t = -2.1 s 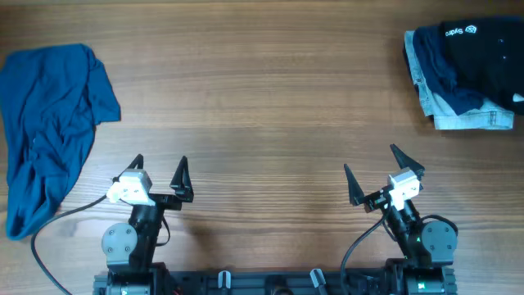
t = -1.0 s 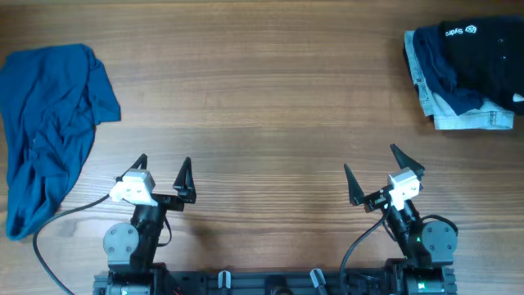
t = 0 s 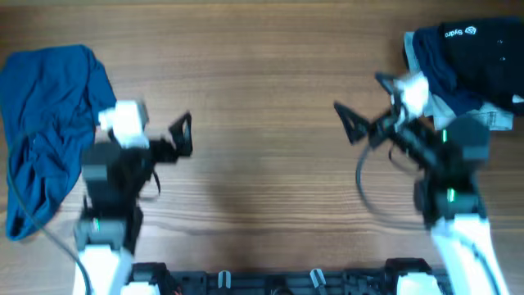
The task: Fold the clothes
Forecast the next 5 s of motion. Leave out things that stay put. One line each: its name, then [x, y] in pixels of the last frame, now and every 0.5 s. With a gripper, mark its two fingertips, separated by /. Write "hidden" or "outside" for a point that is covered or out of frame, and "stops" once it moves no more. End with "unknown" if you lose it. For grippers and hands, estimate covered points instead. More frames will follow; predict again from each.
blue T-shirt: [49, 126] [49, 126] [49, 126] [53, 125] [118, 108] [182, 92] [231, 87] [231, 87] [230, 87] [226, 81] [223, 75]
robot's left gripper: [147, 116]/[188, 117] [139, 30]/[180, 33] [92, 100]/[121, 87] [100, 103]/[122, 93] [121, 98]/[121, 98] [232, 33]/[232, 33] [208, 81]/[245, 76] [185, 119]/[217, 106] [196, 112]/[196, 112] [161, 53]/[161, 53] [160, 54]/[160, 54]
robot's right gripper: [337, 103]/[374, 74] [298, 66]/[320, 49] [303, 72]/[325, 66] [309, 72]/[324, 69] [317, 67]/[328, 65] [358, 59]/[366, 60] [376, 68]/[386, 70] [374, 73]/[385, 75] [375, 73]/[385, 75] [345, 87]/[356, 86] [285, 104]/[304, 100]

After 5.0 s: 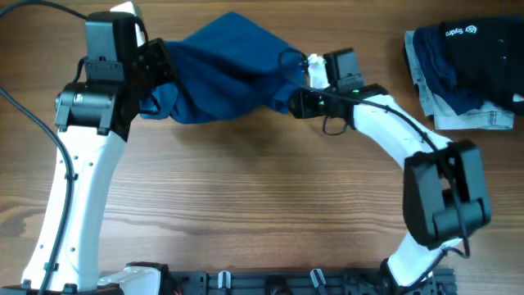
blue T-shirt: [223, 75] [222, 75] [200, 83] [176, 97] [164, 109] [164, 111] [164, 112] [164, 114] [205, 115] [240, 118] [238, 120]
robot's left gripper: [160, 54]/[160, 54] [160, 56]/[160, 55] [124, 52]/[124, 52] [100, 50]/[100, 50] [106, 50]/[107, 50] [112, 55]/[112, 55] [113, 58]/[114, 58] [115, 66]/[116, 66] [114, 63]/[114, 63] [101, 73]/[143, 56] [164, 156]/[203, 141]
robot's right gripper: [287, 104]/[305, 100] [289, 97]/[295, 96] [342, 50]/[342, 50] [313, 81]/[333, 77] [229, 110]/[258, 105] [236, 99]/[261, 100] [247, 111]/[256, 112] [252, 116]/[252, 116] [367, 60]/[367, 60] [348, 71]/[348, 71] [360, 70]/[360, 70]

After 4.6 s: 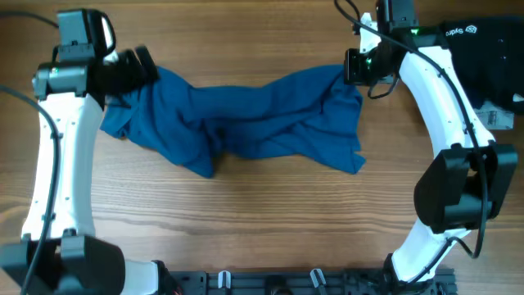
blue T-shirt: [237, 120] [238, 119] [243, 114] [249, 109] [235, 154] [228, 172] [248, 136] [250, 128] [249, 140] [242, 149] [241, 150]
robot's left gripper: [115, 88]/[156, 71] [190, 171]/[223, 160] [204, 160]/[204, 160] [114, 59]/[114, 59] [35, 71]/[35, 71] outside [122, 29]/[122, 29] [152, 16]/[152, 16] [154, 56]/[154, 56] [142, 108]/[153, 103] [97, 98]/[138, 76]
robot's right gripper: [345, 76]/[346, 76] [359, 69]/[359, 69] [357, 71]/[358, 71] [373, 59]/[373, 59] [445, 84]/[445, 84] [452, 91]/[452, 91] [366, 44]/[367, 44] [348, 40]/[348, 40] [361, 60]/[361, 60] [362, 95]/[372, 96] [388, 69]/[415, 75]

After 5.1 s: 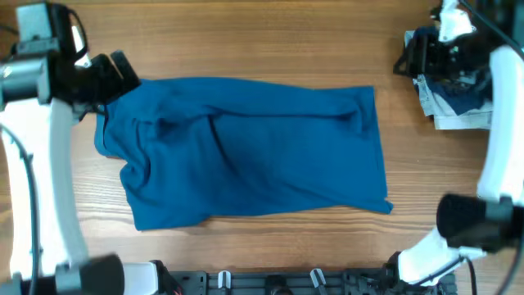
blue T-shirt: [241, 150] [241, 150] [241, 150] [241, 150] [241, 150] [241, 150] [241, 150] [241, 150] [242, 148] [244, 143] [250, 140]
robot's left gripper: [92, 103]/[134, 79] [162, 191]/[201, 167] [184, 236]/[201, 212] [187, 213]/[187, 213] [175, 242]/[198, 216] [180, 230]/[192, 211] [156, 236]/[166, 216] [156, 229]/[161, 200] [147, 204]/[147, 197] [152, 159]/[152, 159] [170, 126]/[170, 126]
robot's right gripper: [396, 68]/[425, 75] [389, 167]/[429, 192] [369, 191]/[388, 210] [369, 186]/[387, 202] [369, 183]/[389, 199] [368, 181]/[389, 197] [368, 178]/[389, 193] [368, 177]/[389, 192] [366, 179]/[387, 194] [366, 174]/[387, 189] [365, 166]/[385, 179]

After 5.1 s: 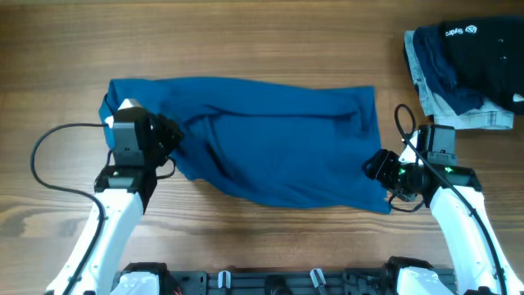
blue T-shirt: [251, 140] [256, 154] [258, 155] [259, 154] [256, 152] [249, 148] [245, 146] stops
robot's left gripper: [173, 124]/[173, 124] [160, 189]/[161, 189] [148, 158]/[181, 134] [118, 136]/[156, 109] [124, 138]/[161, 112] [124, 135]/[161, 109] [126, 136]/[163, 110] [139, 226]/[160, 186] [161, 228]/[180, 195] [171, 206]/[174, 203] [167, 196]/[167, 196]
robot's right gripper: [365, 166]/[385, 180] [365, 167]/[385, 180] [364, 169]/[385, 181] [371, 193]/[385, 207] [372, 206]/[373, 207] [381, 161]/[382, 161] [358, 126]/[367, 132] [354, 96]/[387, 111] stops

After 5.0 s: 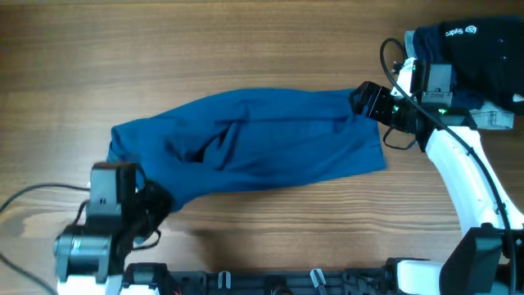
blue T-shirt: [243, 144] [238, 155] [247, 154] [245, 154] [252, 154] [260, 153] [242, 154] [236, 154] stops
robot's left gripper: [167, 196]/[167, 196] [158, 201]/[158, 201] [179, 149]/[180, 148] [140, 131]/[175, 109] [135, 128]/[171, 105] [132, 130]/[167, 107] [127, 131]/[162, 107] stops
robot's right gripper: [351, 97]/[383, 109] [351, 97]/[383, 110] [351, 100]/[383, 113] [347, 126]/[381, 132] [356, 147]/[358, 148] [391, 124]/[392, 125] [295, 138]/[296, 138] [240, 156]/[264, 150] [278, 160]/[305, 155] [283, 166]/[299, 162] [260, 195]/[260, 195]

